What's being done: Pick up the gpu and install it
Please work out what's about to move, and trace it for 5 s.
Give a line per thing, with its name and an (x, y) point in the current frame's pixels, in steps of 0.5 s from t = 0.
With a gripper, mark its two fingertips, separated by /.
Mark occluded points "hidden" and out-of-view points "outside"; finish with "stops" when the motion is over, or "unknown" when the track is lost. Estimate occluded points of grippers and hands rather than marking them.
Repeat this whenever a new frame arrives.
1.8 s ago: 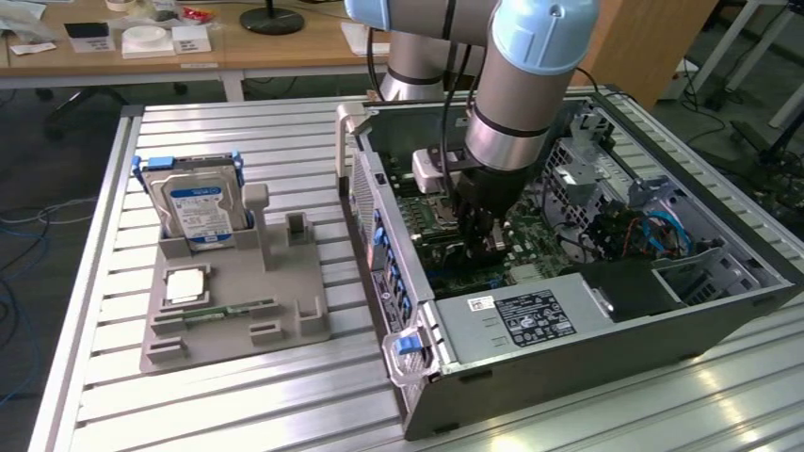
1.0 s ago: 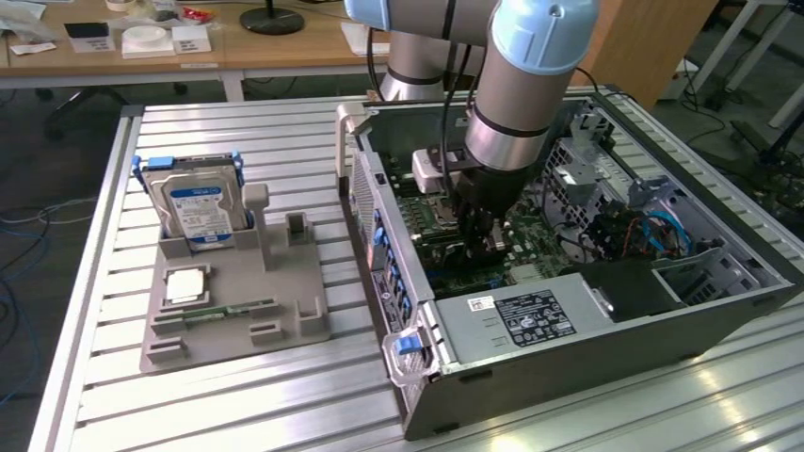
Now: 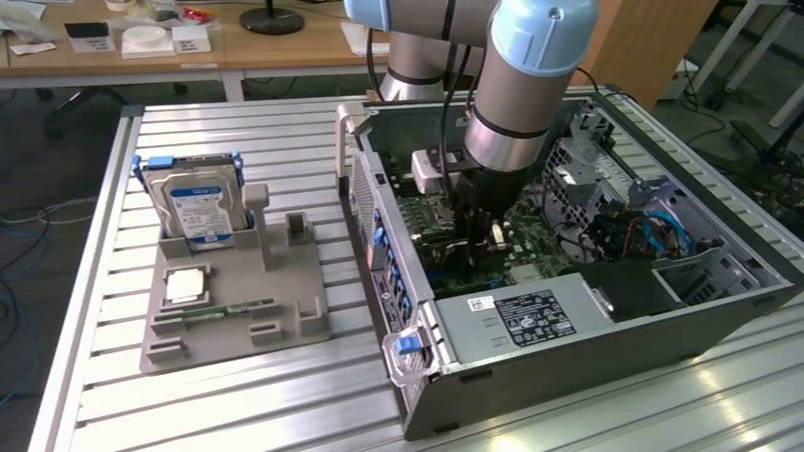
gripper: (458, 245)/(467, 268) (458, 244)/(468, 269) (465, 222)/(476, 247) (469, 209)/(480, 235) (469, 209)/(480, 235) (469, 209)/(480, 235) (470, 213)/(478, 232) (472, 219)/(476, 227) (474, 222)/(474, 223) stops

